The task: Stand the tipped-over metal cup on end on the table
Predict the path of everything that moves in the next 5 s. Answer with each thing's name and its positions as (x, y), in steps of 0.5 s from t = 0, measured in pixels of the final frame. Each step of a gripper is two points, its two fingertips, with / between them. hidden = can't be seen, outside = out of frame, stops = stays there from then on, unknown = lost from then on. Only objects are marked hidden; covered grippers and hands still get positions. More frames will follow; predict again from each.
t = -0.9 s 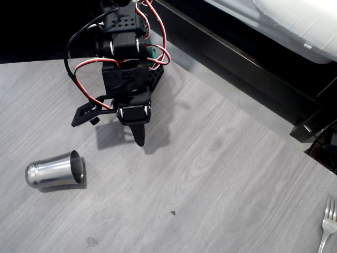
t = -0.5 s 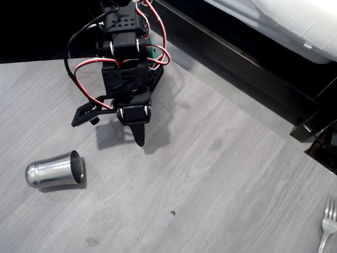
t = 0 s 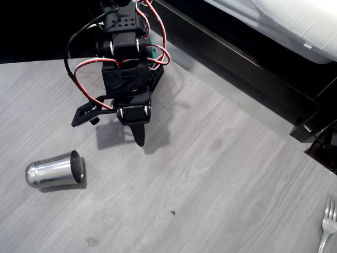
metal cup: (55, 170) (55, 170) (55, 170) (55, 170) (55, 170) (55, 170) (55, 170) (56, 171) (56, 173) (67, 184) (77, 195)
gripper: (141, 146)/(141, 146) (141, 146)/(141, 146) (115, 142)/(115, 143) (30, 148)/(29, 148) (24, 152)/(20, 162) (30, 156)/(26, 184) (36, 162)/(33, 189) (43, 167)/(41, 191) (42, 169)/(40, 187) (22, 175)/(18, 194) (51, 192)/(57, 209)

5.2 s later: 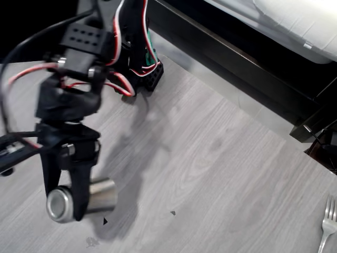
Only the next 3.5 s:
metal cup: (82, 200) (87, 213) (94, 217) stops
gripper: (52, 205)/(66, 216) (62, 219)/(85, 224) (68, 222)/(89, 228) (71, 225)/(91, 230) (73, 225)/(105, 234) (43, 220)/(71, 225) (104, 168)/(104, 169) (134, 156)/(134, 156)

